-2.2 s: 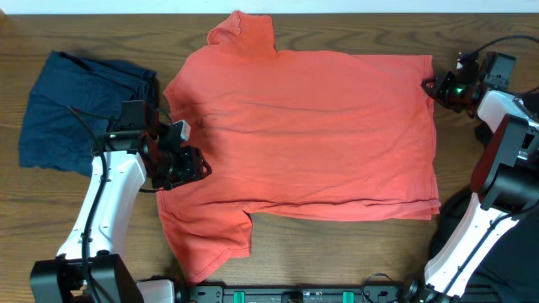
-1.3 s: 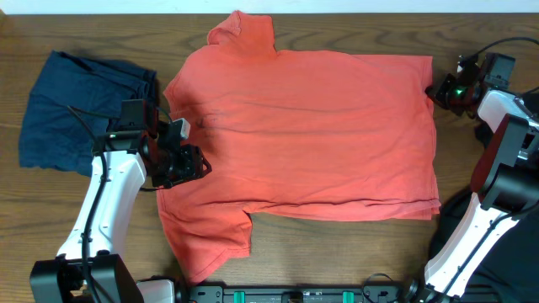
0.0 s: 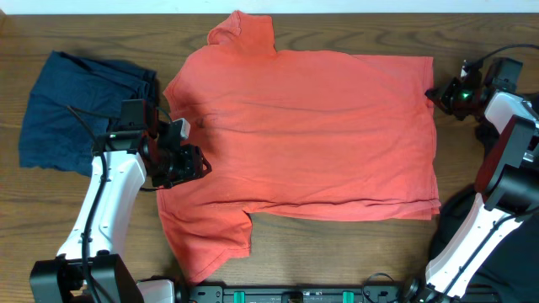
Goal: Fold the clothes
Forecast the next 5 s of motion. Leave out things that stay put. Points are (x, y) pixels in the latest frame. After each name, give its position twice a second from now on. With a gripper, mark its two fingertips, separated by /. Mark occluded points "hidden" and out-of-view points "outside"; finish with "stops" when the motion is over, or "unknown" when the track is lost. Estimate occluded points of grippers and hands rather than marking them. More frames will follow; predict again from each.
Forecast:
robot's right gripper: (427, 93)/(428, 94) (429, 92)/(429, 92) (443, 79)/(445, 82) (431, 82)/(437, 87) (428, 88)/(435, 93) (419, 89)/(425, 93) (422, 89)/(422, 89) (425, 84)/(430, 86) (425, 92)/(429, 95) (419, 90)/(424, 94) (424, 93)/(424, 93)

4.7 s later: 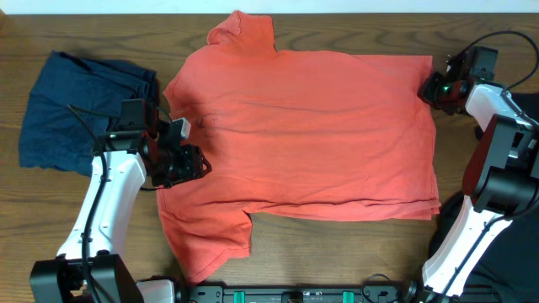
robot's left gripper: (195, 172)/(212, 168) (195, 172)/(212, 168) (195, 171)/(212, 167) (195, 171)/(212, 167) (195, 171)/(212, 167) (195, 171)/(212, 167) (195, 171)/(212, 167) (195, 171)/(212, 166) (184, 148)/(205, 145) (188, 175)/(208, 171) (192, 181)/(212, 177)
robot's right gripper: (420, 92)/(420, 92) (428, 93)/(428, 93) (435, 90)/(435, 90) (432, 91)/(436, 94) (425, 91)/(429, 94) (429, 93)/(429, 94) (439, 85)/(439, 85) (447, 87)/(455, 93) (461, 102)/(469, 108) (439, 154)/(445, 160) (437, 157)/(437, 157)

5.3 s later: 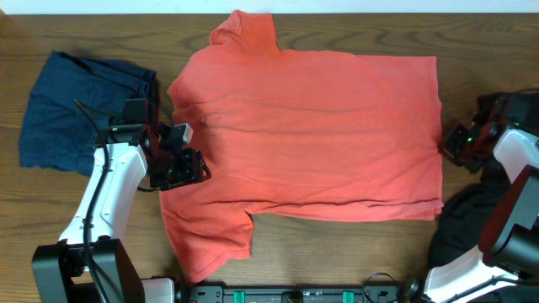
robot's left gripper: (192, 179)/(211, 175) (192, 181)/(211, 176) (177, 197)/(194, 190) (169, 199)/(187, 190) (172, 198)/(189, 190) (189, 211)/(207, 203) (192, 207)/(212, 200) (192, 208)/(212, 200) (192, 208)/(212, 201) (207, 234)/(227, 227) (225, 241)/(253, 242)
robot's right gripper: (441, 150)/(441, 150) (437, 148)/(450, 159) (430, 165)/(447, 179) (428, 196)/(444, 211) (436, 201)/(436, 201) (445, 178)/(456, 189) (428, 200)/(439, 212) (433, 201)/(433, 201) (447, 182)/(447, 182) (448, 179)/(448, 179) (449, 177)/(449, 177)

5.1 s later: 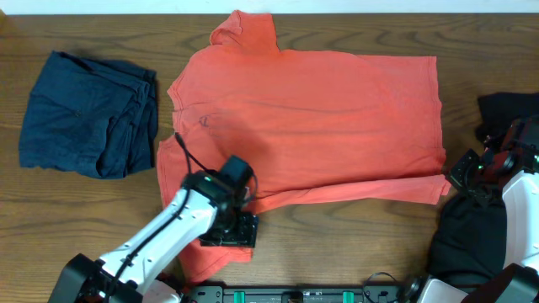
coral red t-shirt: (291, 135) (292, 134) (293, 134) (297, 126) (298, 122) (300, 117) (301, 116) (302, 116) (305, 115) (307, 112) (310, 110)
robot's left gripper: (226, 243)/(255, 244) (238, 248)/(243, 248) (219, 235)/(220, 235) (222, 159)/(223, 159) (213, 149)/(235, 158) (225, 167)/(246, 176) (231, 173)/(242, 179) (225, 170)/(226, 170) (183, 171)/(184, 171) (171, 124)/(172, 124) (180, 100)/(181, 100)
robot's right gripper: (449, 177)/(449, 177) (449, 177)/(449, 177) (447, 180)/(447, 180) (451, 147)/(451, 147) (454, 143)/(454, 143) (454, 144)/(454, 144) (454, 144)/(454, 144) (455, 146)/(455, 146) (474, 162)/(474, 162) (476, 144)/(476, 144) (471, 132)/(471, 132)

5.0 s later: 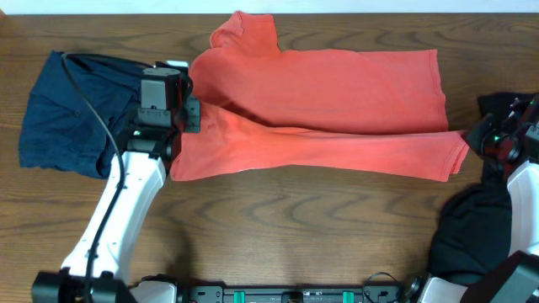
coral red t-shirt: (310, 110) (311, 109) (310, 107) (310, 105) (308, 106) (307, 106) (310, 109) (319, 119) (322, 119) (328, 122) (328, 122)
robot's left gripper: (180, 100)/(181, 100) (186, 86)/(187, 86) (189, 73)/(190, 73) (180, 70)/(196, 70) (173, 122)/(198, 122) (177, 161)/(202, 159) (178, 159)/(185, 158) (171, 156)/(193, 151) (181, 149)/(182, 149) (191, 145)/(201, 142) (204, 160)/(209, 160)
robot's right gripper: (471, 132)/(471, 132) (468, 125)/(468, 125) (469, 118)/(469, 119) (445, 109)/(459, 122) (431, 147)/(446, 162) (436, 155)/(453, 172) (446, 181)/(446, 181) (460, 187)/(460, 187) (467, 188)/(467, 188) (475, 190)/(475, 190) (475, 190)/(475, 190)

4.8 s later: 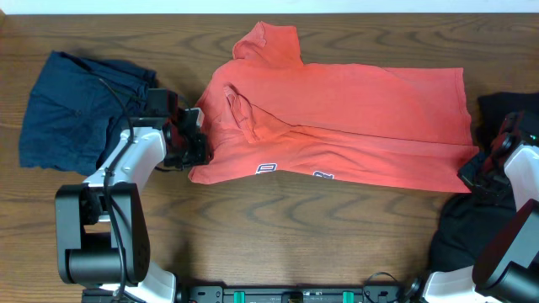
robot's left gripper: (202, 158)/(213, 156) (207, 161)/(208, 161) (198, 124)/(199, 124) (203, 157)/(214, 155) (201, 167)/(210, 166) (205, 149)/(206, 149) (202, 129)/(203, 129) (196, 131)/(200, 131) (187, 150)/(206, 148) (189, 152)/(190, 152) (185, 159)/(187, 159)

